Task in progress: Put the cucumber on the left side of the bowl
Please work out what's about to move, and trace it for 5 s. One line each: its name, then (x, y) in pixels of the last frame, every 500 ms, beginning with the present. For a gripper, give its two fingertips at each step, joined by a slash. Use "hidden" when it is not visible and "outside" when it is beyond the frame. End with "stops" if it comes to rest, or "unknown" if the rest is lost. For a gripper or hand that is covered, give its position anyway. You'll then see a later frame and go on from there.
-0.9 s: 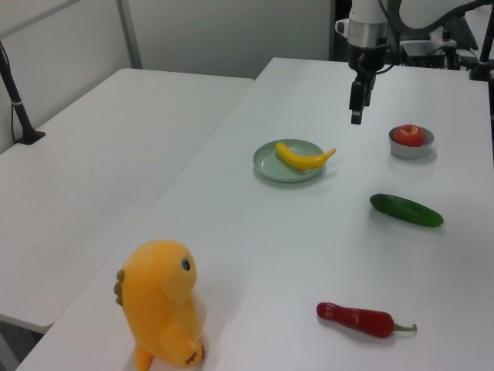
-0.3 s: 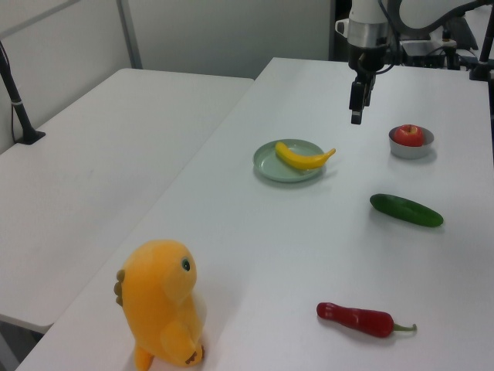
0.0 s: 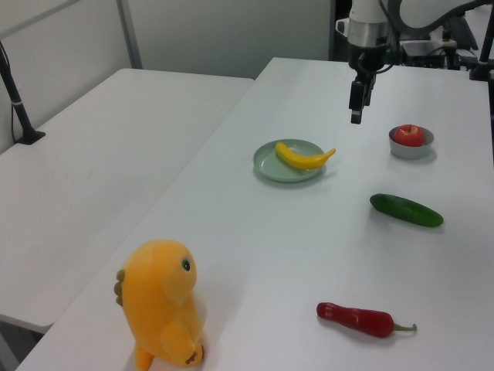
green cucumber: (406, 210) (406, 210) (406, 210) (406, 210) (404, 209) (400, 190) (400, 171) (402, 163) (401, 166) stops
gripper: (365, 107)/(356, 123) (367, 115)/(357, 133) (402, 143)/(393, 162) (409, 182)/(401, 204) (407, 206)/(401, 223) (398, 191)/(394, 202) (401, 169)/(397, 179) (402, 162)/(397, 172) (404, 151)/(394, 170) (382, 136)/(368, 152) (367, 103)/(352, 117)

